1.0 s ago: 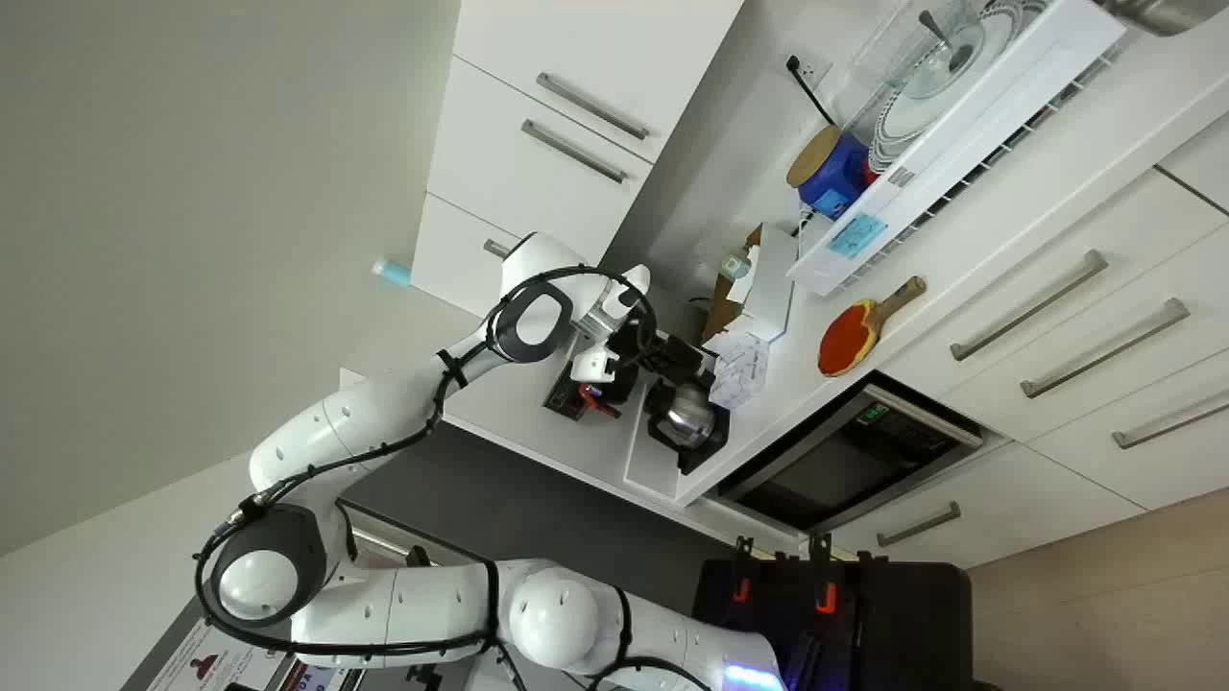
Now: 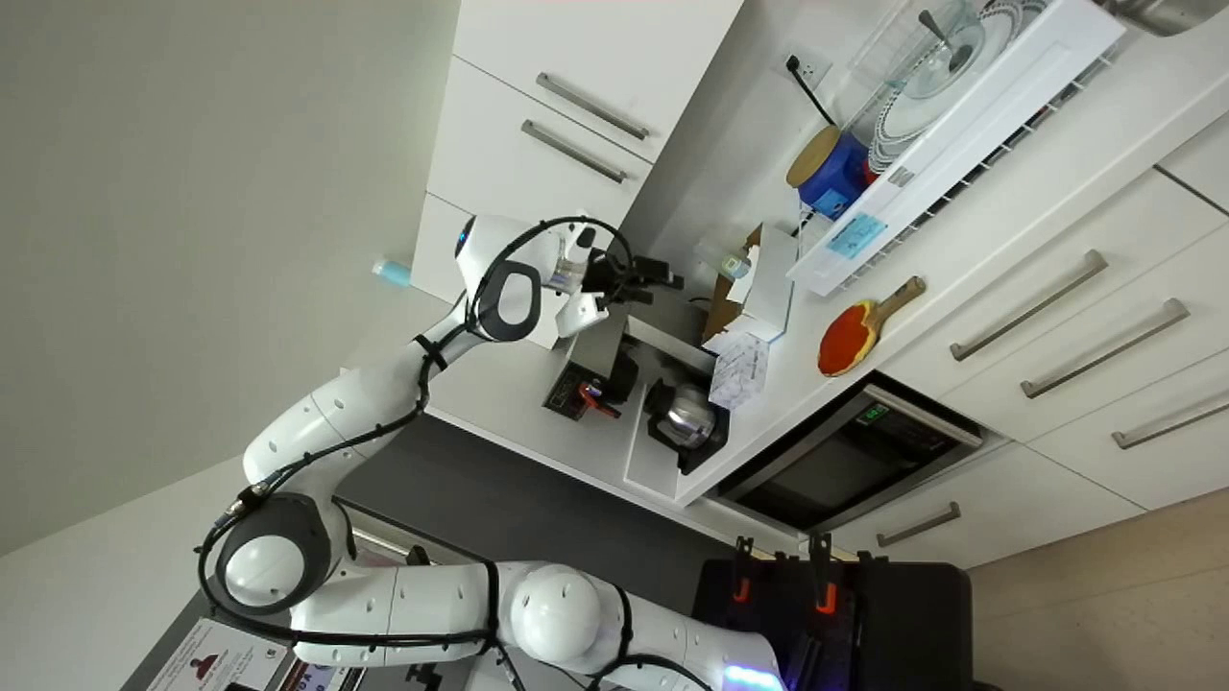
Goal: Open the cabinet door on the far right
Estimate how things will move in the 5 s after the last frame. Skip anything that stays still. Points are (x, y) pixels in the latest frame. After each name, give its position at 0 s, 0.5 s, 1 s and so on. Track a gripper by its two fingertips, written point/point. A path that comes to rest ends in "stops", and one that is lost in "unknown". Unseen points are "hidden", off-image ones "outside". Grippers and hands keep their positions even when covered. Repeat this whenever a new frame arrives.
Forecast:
gripper: (682, 284)/(654, 300) (620, 210)/(599, 239) (616, 205)/(595, 234) (595, 159)/(577, 193) (574, 122)/(560, 160) (582, 105)/(569, 144) (600, 97)/(586, 136) (609, 104)/(598, 133) (608, 113)/(605, 119) stops

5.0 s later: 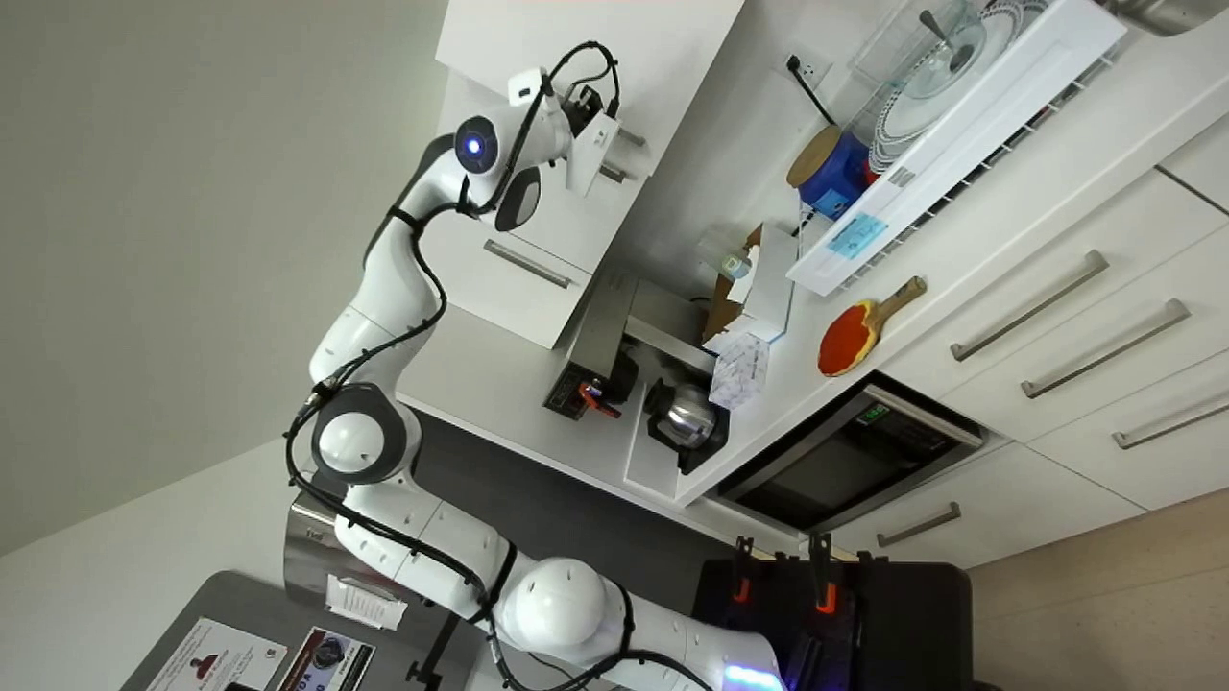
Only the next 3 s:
white cabinet door with metal handle: (593, 48) (585, 45) (580, 42) (579, 40) (598, 33) (636, 22) (674, 11)
gripper: (604, 117)/(601, 124) (603, 113)/(599, 121) (604, 106)/(600, 114) (606, 100)/(602, 108) (607, 96)/(602, 105) (580, 79)/(562, 109) (555, 106)/(541, 148)

